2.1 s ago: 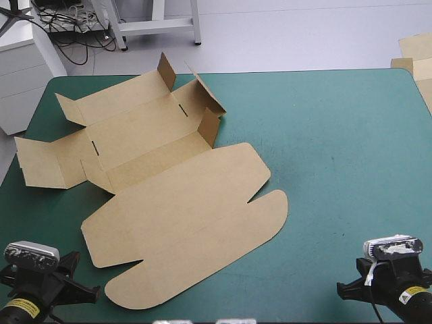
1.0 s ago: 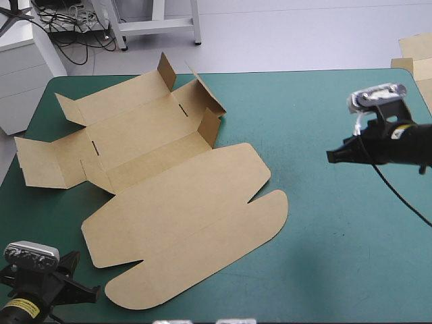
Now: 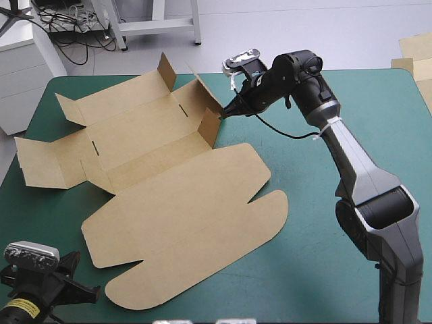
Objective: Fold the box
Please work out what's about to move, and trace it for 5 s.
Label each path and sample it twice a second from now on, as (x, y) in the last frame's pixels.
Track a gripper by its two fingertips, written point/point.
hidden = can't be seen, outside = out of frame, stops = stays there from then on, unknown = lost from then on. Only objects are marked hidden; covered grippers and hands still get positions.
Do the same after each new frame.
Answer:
brown cardboard box: (157, 184) (157, 184) (157, 184) (157, 184) (157, 184) (159, 184) (168, 188) (182, 199) (196, 209) (196, 215) (194, 220)
right gripper: (229, 112)/(238, 107) (220, 115)/(232, 113) (219, 122)/(231, 123) (211, 129)/(223, 129) (206, 129)/(218, 130) (207, 130)/(215, 131) (210, 133)/(215, 133) (215, 138)/(219, 137) (219, 144)/(223, 141) (214, 149)/(217, 145) (206, 154)/(209, 150)

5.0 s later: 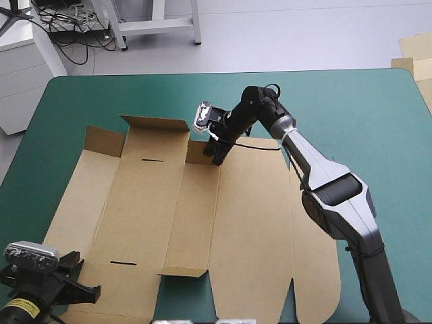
left gripper: (72, 253)/(78, 254) (72, 253)/(78, 254) (72, 253)/(78, 254) (72, 253)/(78, 254) (79, 248)/(84, 250) (75, 188)/(80, 190) (39, 172)/(44, 175) (37, 177)/(40, 188) (61, 203)/(52, 210) (82, 218)/(66, 226) (90, 223)/(76, 231)
right gripper: (206, 154)/(209, 150) (233, 135)/(241, 126) (281, 98)/(292, 87) (367, 117)/(378, 103) (382, 208)/(392, 197) (372, 234)/(390, 222) (369, 239)/(389, 227) stops

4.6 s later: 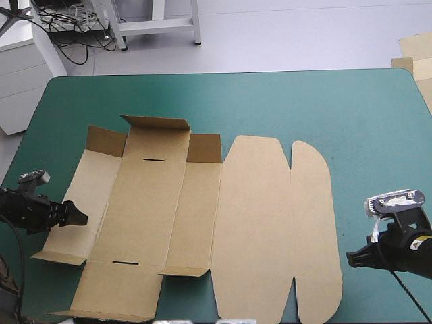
brown cardboard box: (196, 219) (202, 218) (209, 217) (222, 215) (231, 214) (232, 213) (233, 213) (242, 211) (260, 209) (264, 209) (257, 212)
left gripper: (86, 220)/(70, 229) (91, 224)/(78, 232) (96, 229)/(87, 234) (112, 226)/(105, 230) (123, 224)/(117, 228) (126, 226)/(121, 230) (126, 228)/(123, 231) (133, 210)/(132, 213) (153, 163)/(156, 166) (177, 136)/(179, 140) (203, 123)/(203, 130)
right gripper: (369, 239)/(389, 227) (366, 238)/(388, 226) (364, 238)/(386, 226) (364, 238)/(386, 225) (364, 238)/(386, 225) (363, 238)/(386, 225) (363, 238)/(386, 225) (362, 238)/(386, 225) (362, 238)/(386, 225) (361, 237)/(385, 225) (359, 237)/(383, 225)

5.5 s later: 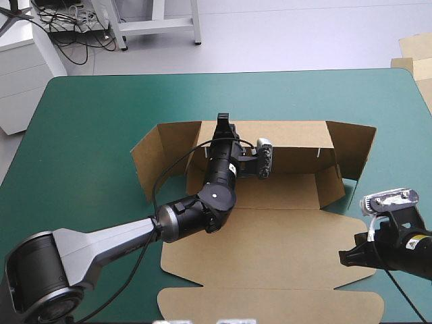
right gripper: (356, 236)/(381, 225) (357, 236)/(382, 225) (357, 236)/(383, 225) (356, 216)/(379, 203) (355, 190)/(375, 176) (354, 165)/(370, 149) (348, 142)/(359, 125) (341, 122)/(348, 102) (348, 130)/(357, 110) (343, 157)/(347, 136) (334, 169)/(341, 151)

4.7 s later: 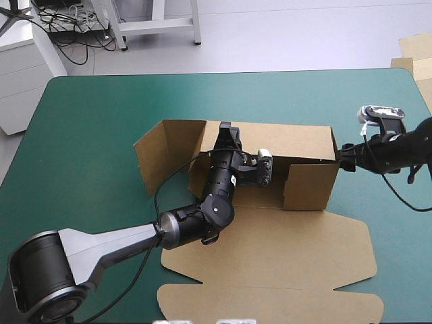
left gripper: (229, 134)/(229, 140) (229, 134)/(229, 140) (229, 134)/(229, 140) (229, 134)/(229, 140) (230, 135)/(229, 141) (230, 135)/(229, 141) (231, 135)/(230, 141) (231, 135)/(230, 144) (228, 128)/(229, 159) (200, 117)/(210, 158) (104, 100)/(145, 129)
right gripper: (341, 167)/(344, 146) (330, 170)/(339, 153) (318, 173)/(335, 160) (307, 175)/(331, 167) (312, 168)/(335, 163) (317, 161)/(339, 159) (318, 158)/(336, 156) (319, 154)/(332, 153) (322, 150)/(329, 148) (322, 148)/(328, 147) (319, 144)/(325, 142)

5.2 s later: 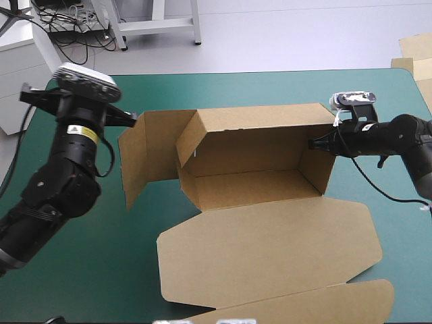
brown cardboard box: (260, 214) (259, 219) (258, 217) (257, 215) (257, 215) (257, 215) (257, 215) (259, 215) (264, 214) (273, 208) (270, 191)
left gripper: (63, 92)/(118, 117) (18, 130)/(45, 135) (26, 137)/(41, 141) (31, 143)/(38, 145) (24, 148)/(31, 150) (20, 157)/(27, 159) (30, 165)/(36, 167) (33, 168)/(39, 170) (33, 171)/(39, 173) (34, 171)/(40, 173) (38, 167)/(45, 169)
right gripper: (318, 142)/(324, 140) (305, 144)/(312, 143) (293, 140)/(303, 137) (292, 125)/(305, 123) (312, 105)/(327, 105) (315, 123)/(334, 123) (291, 149)/(314, 147) (293, 156)/(311, 153) (303, 155)/(311, 152) (313, 149)/(318, 147) (319, 132)/(325, 130)

